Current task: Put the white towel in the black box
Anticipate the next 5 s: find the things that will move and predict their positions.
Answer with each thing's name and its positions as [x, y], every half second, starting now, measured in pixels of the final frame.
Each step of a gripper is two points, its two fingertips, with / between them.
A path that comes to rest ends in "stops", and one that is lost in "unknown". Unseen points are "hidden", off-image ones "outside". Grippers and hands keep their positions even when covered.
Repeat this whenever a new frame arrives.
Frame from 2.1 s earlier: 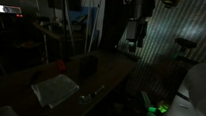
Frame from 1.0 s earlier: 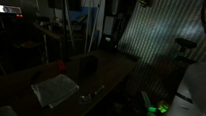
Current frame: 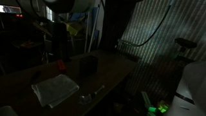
white towel: [55, 90] [55, 90] [56, 90] [58, 89] [64, 87] [71, 78] [81, 54] [86, 49] [87, 55] [87, 59] [88, 59]
gripper: [62, 50]/[54, 58] [59, 67]/[52, 76] [60, 80]/[54, 89] [61, 86]/[57, 91] [65, 90]/[64, 90] [66, 72]/[66, 72] [79, 46]/[79, 46] [86, 42]/[86, 42] [87, 55]/[87, 55] [88, 59]/[88, 59] [89, 57]/[89, 57]

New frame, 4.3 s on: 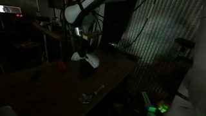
gripper: [88, 59]/[88, 59] [89, 58]/[89, 58] [89, 58]/[89, 58] [90, 63]/[90, 63] [90, 64]/[89, 64] [91, 56]/[86, 58] [93, 47]/[87, 49] [92, 49]/[91, 50] [92, 51]/[92, 51] [92, 54]/[92, 54] [90, 59]/[90, 59]

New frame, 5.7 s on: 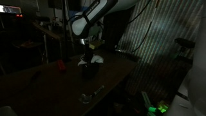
white towel: [91, 61] [90, 61] [90, 61] [90, 61] [90, 61] [90, 61] [90, 62] [90, 62] [89, 62] [88, 63] [86, 63]
black box: [90, 69] [89, 69] [89, 69] [89, 69] [89, 69] [89, 69] [89, 70] [89, 70] [89, 70] [88, 71] [87, 71]
gripper: [90, 65]/[90, 66] [89, 63]/[89, 63] [89, 48]/[89, 48] [90, 51]/[90, 51] [90, 57]/[90, 57] [90, 59]/[90, 59] [91, 61]/[91, 61] [90, 63]/[90, 63] [90, 64]/[90, 64] [89, 66]/[89, 66] [87, 66]/[86, 66]

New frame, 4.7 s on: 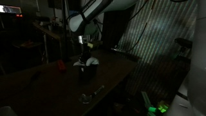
gripper: [87, 66]/[87, 66] [87, 63]/[87, 63] [94, 56]/[94, 56] [99, 61]/[99, 61] [99, 65]/[99, 65] [97, 66]/[97, 66] [96, 61]/[96, 61] [94, 54]/[93, 54] [92, 57]/[92, 57] [91, 58]/[91, 58] [90, 57]/[90, 57]

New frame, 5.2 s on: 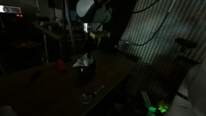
gripper: [89, 57]/[89, 57] [85, 58]/[85, 58] [84, 59]/[84, 59] [83, 58]/[83, 58] [85, 59]/[85, 59] [87, 60]/[87, 60] [86, 62]/[86, 62] [87, 69]/[87, 69] [87, 70]/[87, 70] [87, 62]/[87, 62] [89, 54]/[89, 54]

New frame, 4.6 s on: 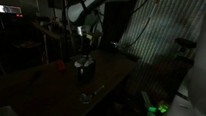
white towel: [85, 65] [85, 65] [85, 65] [85, 65] [85, 65] [84, 65] [84, 66] [84, 67] stops
gripper: [88, 59]/[88, 59] [90, 54]/[90, 54] [90, 61]/[90, 61] [90, 62]/[90, 62] [90, 63]/[90, 63] [89, 65]/[89, 65] [88, 65]/[88, 65] [87, 66]/[87, 66] [86, 71]/[86, 71] [87, 71]/[87, 71] [87, 60]/[86, 60]

